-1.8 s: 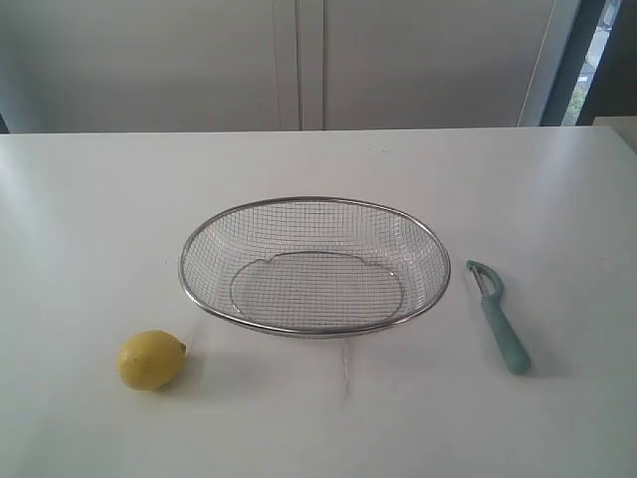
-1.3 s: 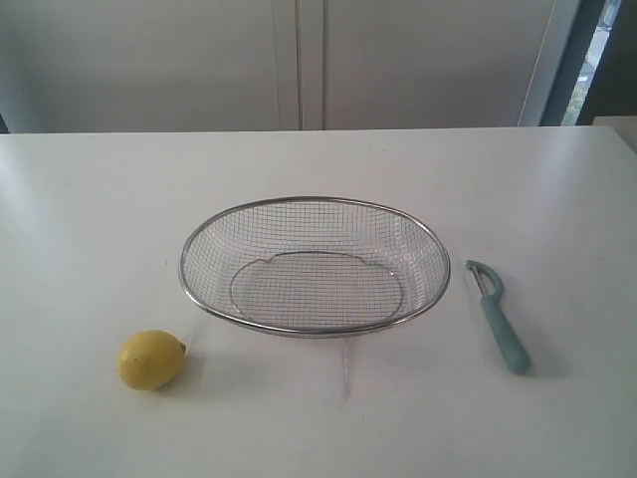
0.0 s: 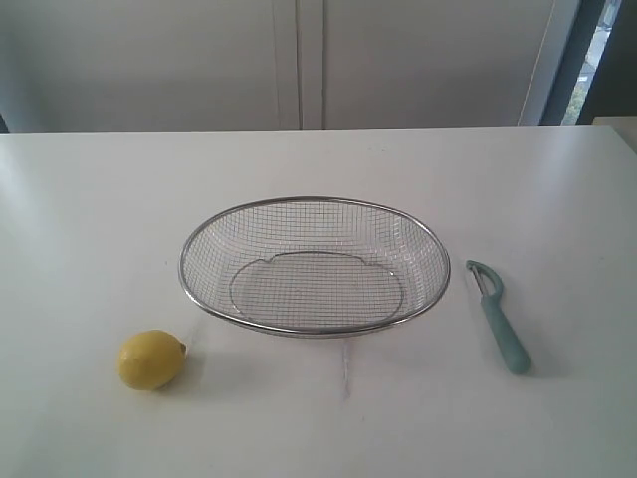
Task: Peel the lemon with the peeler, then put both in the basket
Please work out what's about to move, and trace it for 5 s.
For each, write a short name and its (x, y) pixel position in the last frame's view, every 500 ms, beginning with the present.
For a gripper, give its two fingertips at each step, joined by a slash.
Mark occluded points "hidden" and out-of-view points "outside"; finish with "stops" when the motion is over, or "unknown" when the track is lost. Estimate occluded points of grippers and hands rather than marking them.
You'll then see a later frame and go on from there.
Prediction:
robot's right gripper: outside outside outside outside outside outside outside outside (612, 133)/(612, 133) (544, 225)/(544, 225) (519, 278)/(519, 278)

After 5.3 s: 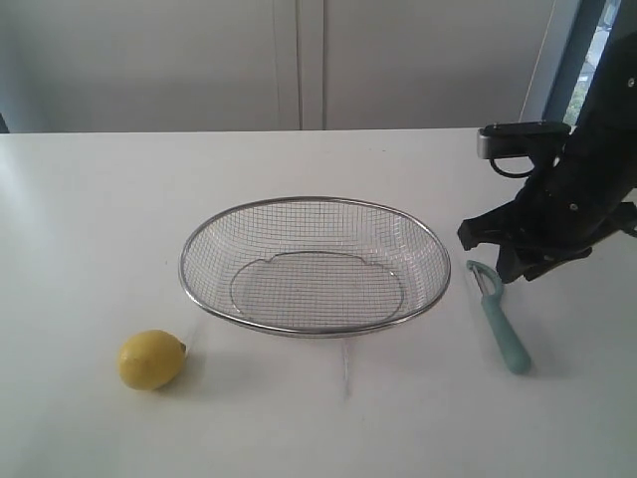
robot's right gripper: (501, 280)/(522, 278) (486, 276)/(533, 276) (483, 292)/(529, 291) (479, 324)/(524, 324) (477, 336)/(521, 336) (476, 343)/(520, 343) (477, 343)/(518, 343) (477, 343)/(518, 343) (478, 343)/(518, 343) (491, 343)/(515, 342) (492, 340)/(517, 339)

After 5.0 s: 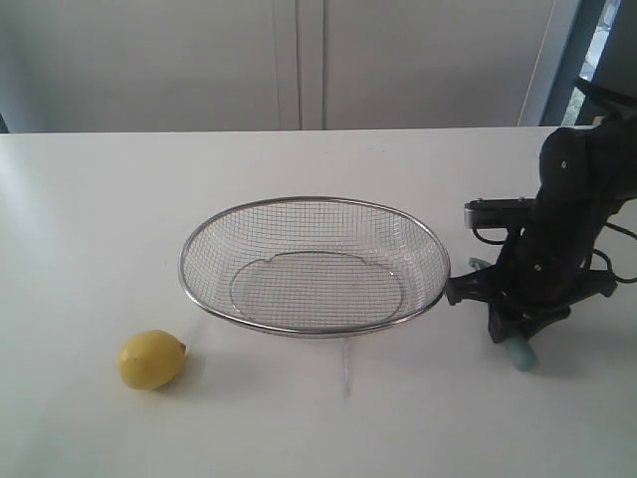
teal peeler: (504, 314) (516, 275) (508, 247) (448, 248) (447, 247) (447, 246) stops
robot's left gripper: outside outside outside outside outside outside outside outside outside outside (105, 255)/(106, 259)
robot's right gripper: (492, 340)/(517, 339) (504, 303)/(529, 302) (490, 273)/(518, 277) (432, 273)/(456, 278) (431, 272)/(455, 277) (431, 272)/(455, 277) (431, 268)/(454, 274) stops

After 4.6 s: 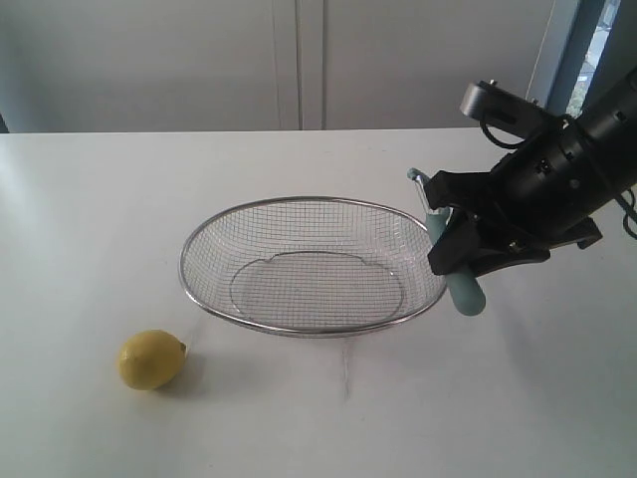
yellow lemon: (151, 360) (151, 360) (151, 360) (151, 360) (151, 360) (151, 360) (152, 359) (152, 357) (153, 357) (148, 343) (142, 329)
robot's left gripper: outside (118, 277)/(118, 282) (145, 280)/(136, 343) (147, 271)/(149, 352) (155, 314)/(158, 388) (154, 329)/(164, 398) (157, 336)/(167, 403) (157, 335)/(168, 403) (157, 340)/(168, 407) (156, 351)/(163, 404) (143, 336)/(150, 391)

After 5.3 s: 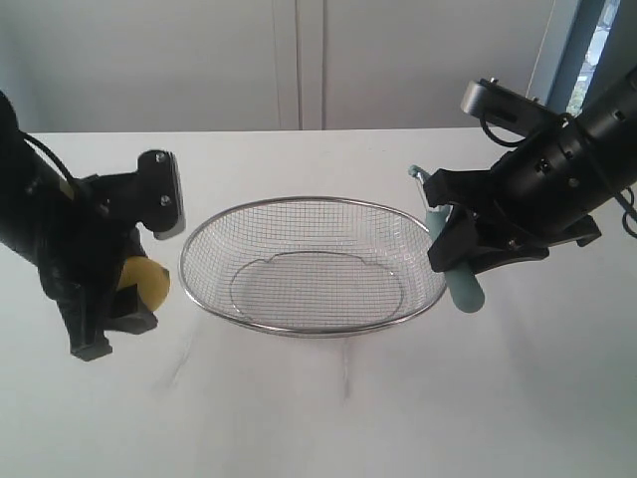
yellow lemon: (138, 285) (179, 226) (214, 203) (250, 180) (259, 168) (260, 169) (260, 169) (257, 166) stops
teal peeler: (446, 240) (430, 241) (389, 245) (348, 249) (327, 249) (322, 249) (315, 254) (315, 254) (315, 252) (319, 244) (321, 238)
robot's left gripper: (138, 272)/(150, 331) (181, 216)/(215, 260) (221, 187)/(250, 237) (275, 148)/(300, 204) (267, 151)/(294, 203) (273, 157)/(302, 206) stops
robot's right gripper: (430, 264)/(454, 269) (430, 264)/(454, 269) (416, 246)/(439, 252) (327, 270)/(346, 276) (313, 272)/(332, 277) (297, 280)/(317, 284) (296, 278)/(316, 282) (297, 278)/(316, 281) (297, 277)/(316, 282) (302, 266)/(322, 269) (304, 261)/(325, 264)

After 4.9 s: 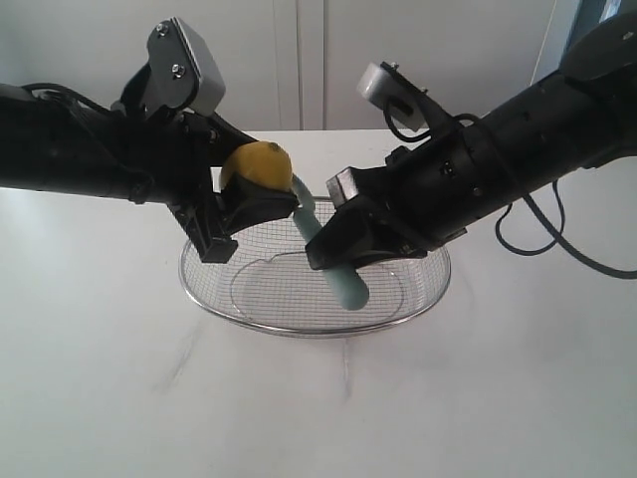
yellow lemon: (256, 171) (252, 164) (252, 165) (252, 166) (251, 168) (249, 168) (244, 155) (241, 146) stops
teal peeler: (322, 238) (317, 238) (319, 230) (320, 217) (324, 196) (348, 176) (339, 203) (319, 221) (312, 216) (312, 206) (313, 191)
robot's left gripper: (269, 160)/(298, 208) (265, 152)/(295, 201) (265, 152)/(294, 201) (264, 154)/(294, 202) (263, 156)/(293, 205) (263, 157)/(292, 206) (253, 133)/(285, 184) stops
robot's right gripper: (304, 262)/(325, 265) (303, 261)/(323, 264) (303, 255)/(324, 259) (305, 242)/(326, 245) (312, 218)/(334, 221) (323, 190)/(345, 192) (350, 230)/(373, 231) (301, 235)/(322, 241) (298, 232)/(318, 238) (298, 224)/(319, 230) (301, 209)/(322, 215)

